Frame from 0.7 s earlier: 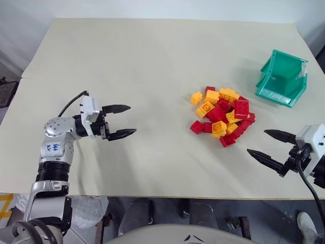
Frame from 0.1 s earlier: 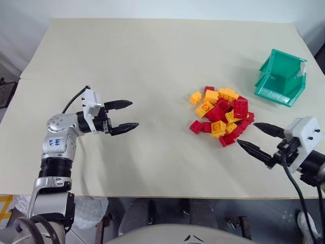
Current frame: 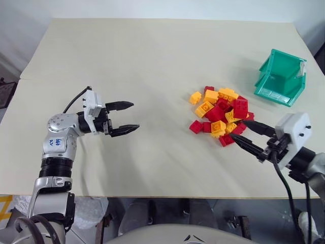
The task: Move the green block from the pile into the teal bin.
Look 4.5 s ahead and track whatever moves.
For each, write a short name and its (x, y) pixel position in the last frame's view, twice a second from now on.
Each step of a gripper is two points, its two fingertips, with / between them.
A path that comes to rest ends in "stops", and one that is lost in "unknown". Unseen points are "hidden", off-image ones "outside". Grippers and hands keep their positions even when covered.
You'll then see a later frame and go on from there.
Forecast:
green block: hidden hidden (237, 116) (237, 116) (237, 116) (238, 117) (239, 118) (247, 108) (259, 95) (271, 81)
large red block: (241, 109) (246, 102) (252, 95) (249, 94) (248, 94) hidden hidden hidden hidden (248, 93)
stepped yellow block: (236, 116) hidden hidden hidden (264, 118) stops
square yellow block: (219, 128) (219, 128) (219, 128) (219, 128) (219, 128) (216, 132) (212, 137) (212, 142) (210, 142) (208, 141)
rounded yellow block: (232, 128) (232, 128) (232, 128) (232, 128) (232, 128) (232, 129) (232, 130) (232, 132) (233, 133) (234, 135)
small red block: (237, 132) (237, 132) (237, 132) (237, 132) (237, 132) (241, 134) (246, 136) (247, 137) (246, 136) (245, 136)
left gripper: (134, 104)/(140, 126) (144, 105)/(148, 129) (154, 105)/(156, 132) (156, 104)/(158, 130) (157, 103)/(159, 129) (157, 103)/(160, 129) (156, 104)/(160, 130) (163, 95)/(170, 120) (172, 85)/(181, 108) (181, 75)/(192, 97)
right gripper: (242, 121)/(230, 134) (244, 112)/(238, 126) (246, 103)/(246, 118) (264, 104)/(254, 123) (269, 97)/(250, 118) (252, 103)/(237, 124) (234, 108)/(223, 130) (246, 96)/(234, 114) (262, 80)/(250, 94) (278, 63)/(265, 74)

